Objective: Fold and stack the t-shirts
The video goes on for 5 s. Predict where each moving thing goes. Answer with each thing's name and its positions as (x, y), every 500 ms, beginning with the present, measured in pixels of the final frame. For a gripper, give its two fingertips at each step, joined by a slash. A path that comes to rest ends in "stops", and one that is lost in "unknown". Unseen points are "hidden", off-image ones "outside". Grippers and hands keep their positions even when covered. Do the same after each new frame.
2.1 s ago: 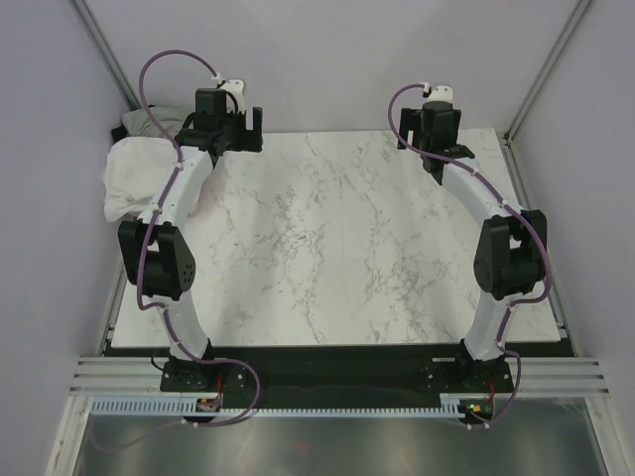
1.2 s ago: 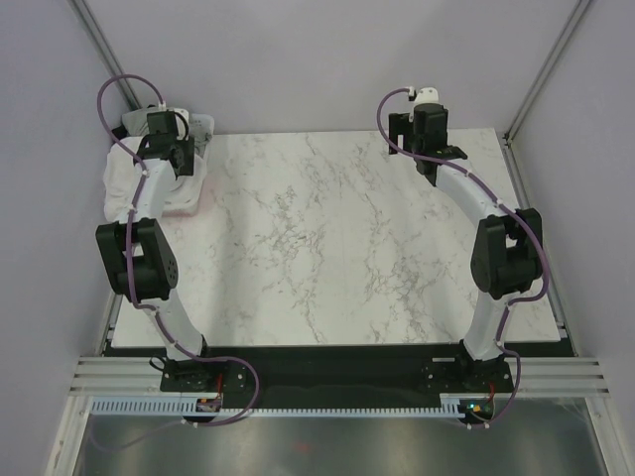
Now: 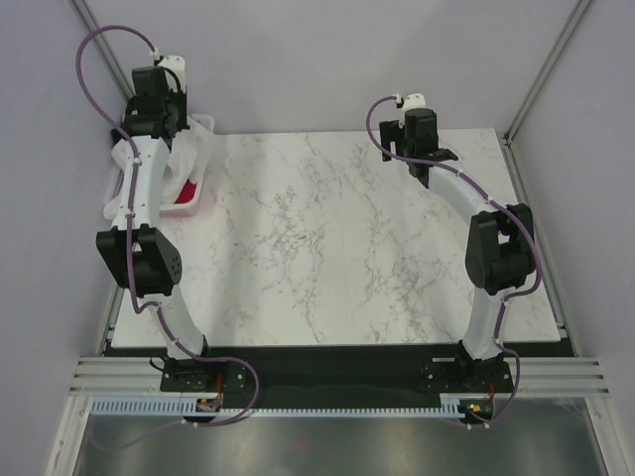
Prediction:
white t-shirt: (159, 159) (283, 164) (348, 194) (352, 202) (352, 202) (352, 202) (362, 199) (363, 207) (357, 222) (355, 224) (356, 218)
robot's left gripper: (179, 117)/(179, 117) (278, 86)/(283, 89) (245, 143)/(272, 152) (265, 187)/(285, 193) (278, 180)/(296, 185) (299, 177)/(299, 177) (368, 145)/(368, 145) (317, 192)/(317, 192) (294, 222)/(294, 222) (292, 232)/(292, 232) (287, 221)/(287, 221)
robot's right gripper: (389, 147)/(419, 141) (397, 144)/(428, 138) (393, 146)/(421, 143) (366, 176)/(388, 172) (367, 176)/(390, 171) (383, 160)/(411, 155) (429, 111)/(462, 111) (418, 120)/(449, 118) (373, 161)/(397, 160) (368, 190)/(389, 191) (384, 188)/(384, 188)

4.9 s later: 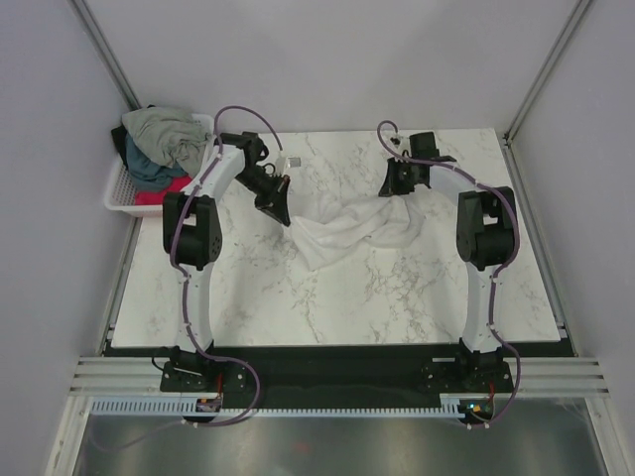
white t-shirt: (354, 225) (365, 176) (363, 185) (344, 203) (344, 203) (344, 203) (362, 199) (412, 186) (430, 193) stops
robot's left gripper: (288, 224)/(288, 224) (291, 170)/(291, 170) (284, 163)/(299, 170) (280, 190)/(298, 191) (277, 199)/(296, 199) (275, 206)/(294, 206) (277, 207)/(297, 208) (279, 199)/(299, 202) (297, 184)/(315, 187) (347, 227)/(361, 232) (371, 219)/(385, 228)
robot's right gripper: (381, 194)/(381, 194) (421, 128)/(421, 128) (376, 171)/(388, 169) (358, 152)/(377, 148) (349, 163)/(366, 160) (342, 164)/(354, 162) (354, 161)/(354, 161) (461, 166)/(461, 166) (421, 176)/(444, 172) (421, 160)/(442, 158) (441, 169)/(461, 169)

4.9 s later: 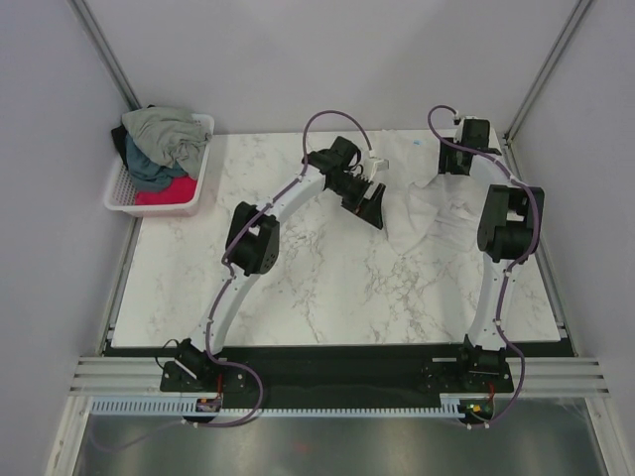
white t-shirt: (431, 193) (431, 193) (412, 198) (382, 205) stops
robot's left gripper: (368, 219)/(382, 228) (389, 222)/(398, 228) (367, 221)/(367, 221) (304, 175)/(306, 177) (293, 168)/(310, 183) (290, 174)/(308, 186) (291, 173)/(310, 184) (293, 171)/(311, 182) (301, 178)/(317, 192) (340, 202)/(348, 220) (333, 194)/(340, 210)
robot's right gripper: (441, 170)/(460, 170) (444, 173)/(464, 173) (450, 183)/(470, 183) (445, 207)/(465, 207) (422, 165)/(436, 163) (412, 190)/(424, 192) (414, 199)/(423, 202) (416, 202)/(420, 203) (420, 187)/(420, 187) stops

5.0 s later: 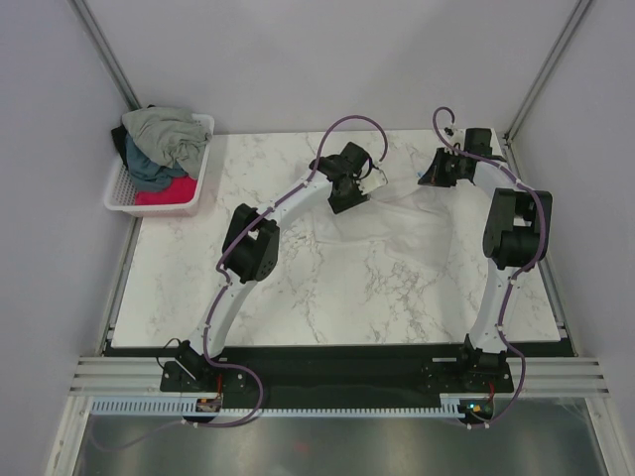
white t-shirt: (383, 204) (383, 204) (383, 204) (384, 197) (385, 172) (390, 150) (383, 176) (398, 251) (371, 248) (364, 229) (363, 225)
robot's left gripper: (333, 194)/(340, 209) (329, 195)/(335, 208) (329, 208)/(329, 208) (319, 161)/(319, 161) (281, 87)/(281, 87) (237, 87)/(237, 87) (187, 94)/(187, 94) (265, 157)/(265, 157) (280, 174)/(280, 174) (280, 152)/(280, 152) (268, 152)/(268, 152)
robot's right gripper: (420, 182)/(420, 182) (421, 182)/(421, 182) (420, 181)/(420, 181) (434, 144)/(434, 144) (485, 75)/(485, 75) (546, 62)/(546, 62) (616, 76)/(616, 76) (515, 96)/(515, 96) (446, 153)/(446, 153) (425, 134)/(425, 134) (419, 116)/(419, 116)

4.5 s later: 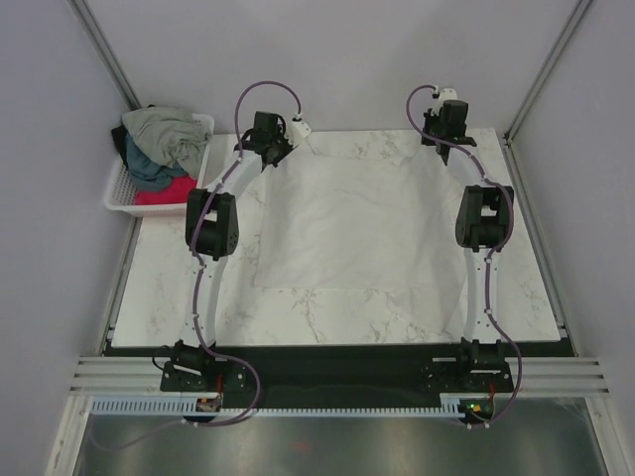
white t-shirt: (364, 228) (363, 225) (362, 222) (362, 225) (361, 234) (361, 240) stops
robot's left gripper: (279, 153)/(279, 153) (268, 151)/(268, 151) (266, 157)/(266, 157) (262, 163)/(262, 163) (258, 180)/(258, 180) (262, 192)/(262, 192) (262, 218)/(262, 218) (270, 210)/(270, 210) (263, 212)/(280, 231) (268, 206)/(288, 225) (283, 231)/(301, 248)
robot's right gripper: (423, 133)/(423, 133) (418, 116)/(418, 116) (421, 129)/(421, 129) (427, 138)/(427, 138) (432, 161)/(432, 161) (433, 184)/(433, 184) (430, 195)/(430, 195) (429, 195)/(429, 195) (428, 197)/(428, 197) (427, 199)/(427, 199) (420, 195)/(438, 191)

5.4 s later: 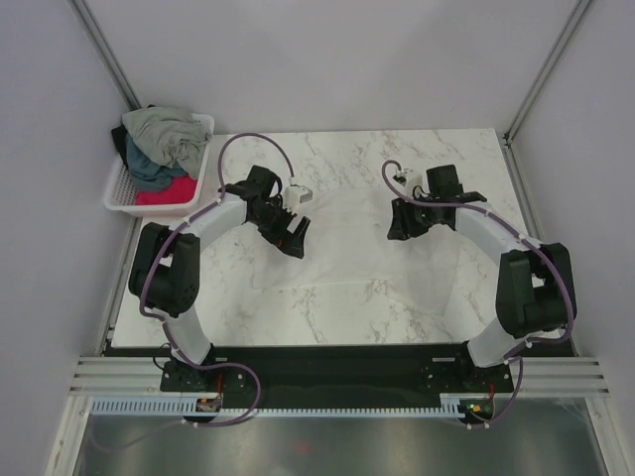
robot's left gripper: (284, 241)/(302, 256) (283, 245)/(302, 258) (283, 246)/(302, 260) (283, 246)/(302, 260) (283, 238)/(302, 251) (279, 228)/(300, 240) (279, 235)/(299, 246) (279, 237)/(299, 249) (279, 237)/(299, 249) (279, 237)/(299, 249) (266, 204)/(288, 214)
robot's right gripper: (388, 236)/(396, 233) (390, 239)/(399, 235) (394, 236)/(398, 234) (386, 227)/(386, 227) (397, 218)/(408, 216) (419, 216)/(428, 215) (424, 237)/(432, 238) (422, 244)/(429, 245) (431, 241)/(431, 241) (441, 235)/(449, 236) (445, 200)/(454, 201)

